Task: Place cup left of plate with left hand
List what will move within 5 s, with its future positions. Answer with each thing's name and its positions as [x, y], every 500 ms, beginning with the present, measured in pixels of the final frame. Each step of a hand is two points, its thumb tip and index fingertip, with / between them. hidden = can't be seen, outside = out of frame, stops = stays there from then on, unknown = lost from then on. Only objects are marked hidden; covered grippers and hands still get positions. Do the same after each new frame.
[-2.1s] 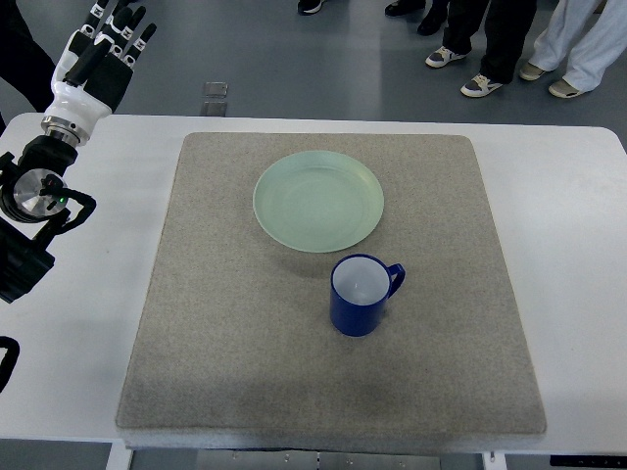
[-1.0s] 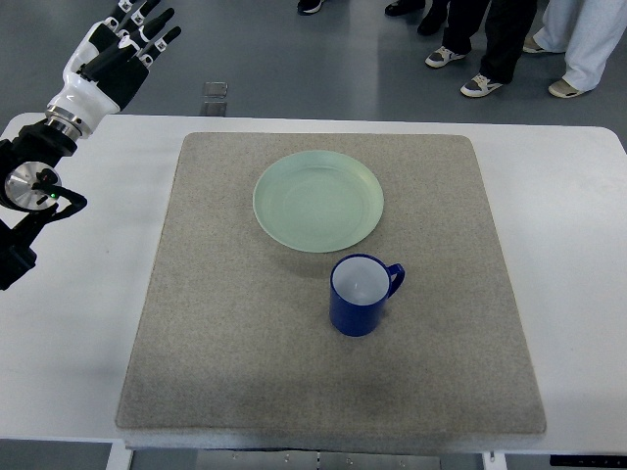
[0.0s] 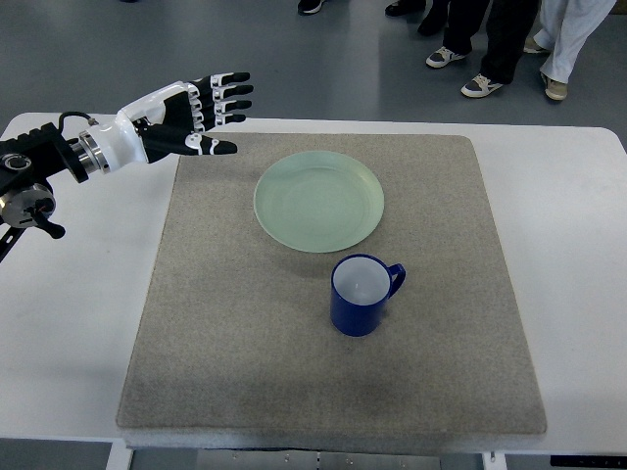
black and white robot hand: [235, 149]/[249, 76] [270, 216]/[298, 145] [291, 258]/[327, 187] [302, 278]/[341, 207] [314, 298]/[355, 226] [326, 316]/[369, 244] [342, 323]/[386, 251] [345, 323]/[388, 253] [355, 335]/[400, 264] [360, 333]/[400, 274] [363, 326]/[393, 280]

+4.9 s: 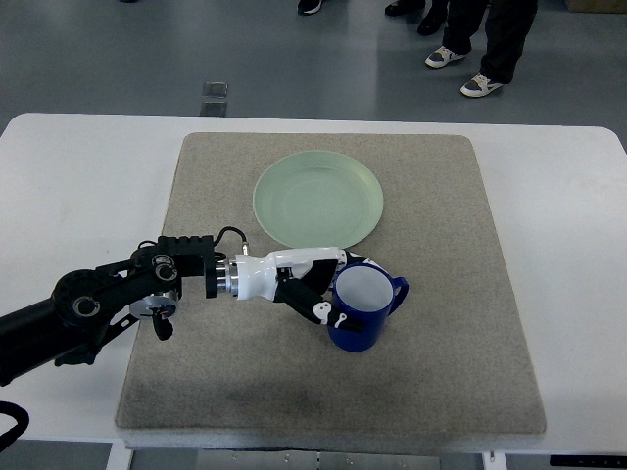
blue mug with white interior: [362, 306] [362, 300] [352, 235] [318, 161] [253, 106] [226, 120] [210, 145] [212, 152] [213, 149] [218, 150] [217, 153]
black and white robot hand: [363, 327]/[394, 281] [363, 318]/[391, 271] [359, 251]/[366, 200] [331, 175]/[317, 122] [270, 115]/[241, 68] [244, 129]/[212, 84] [229, 152]/[194, 110] [233, 158]/[196, 117] [232, 164]/[199, 113] [234, 173]/[209, 110] [231, 176]/[206, 114]

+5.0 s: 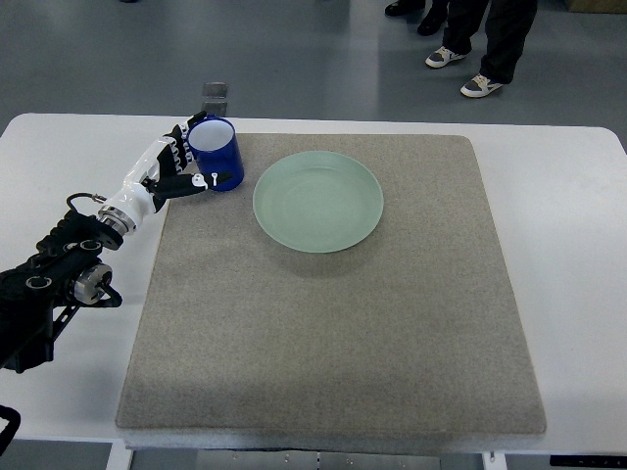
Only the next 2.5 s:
black and white robot hand: [231, 176]/[206, 114] [199, 159]/[173, 101] [166, 142]/[140, 88] [158, 109]/[130, 64] [155, 73]/[125, 37] [152, 36]/[120, 11]

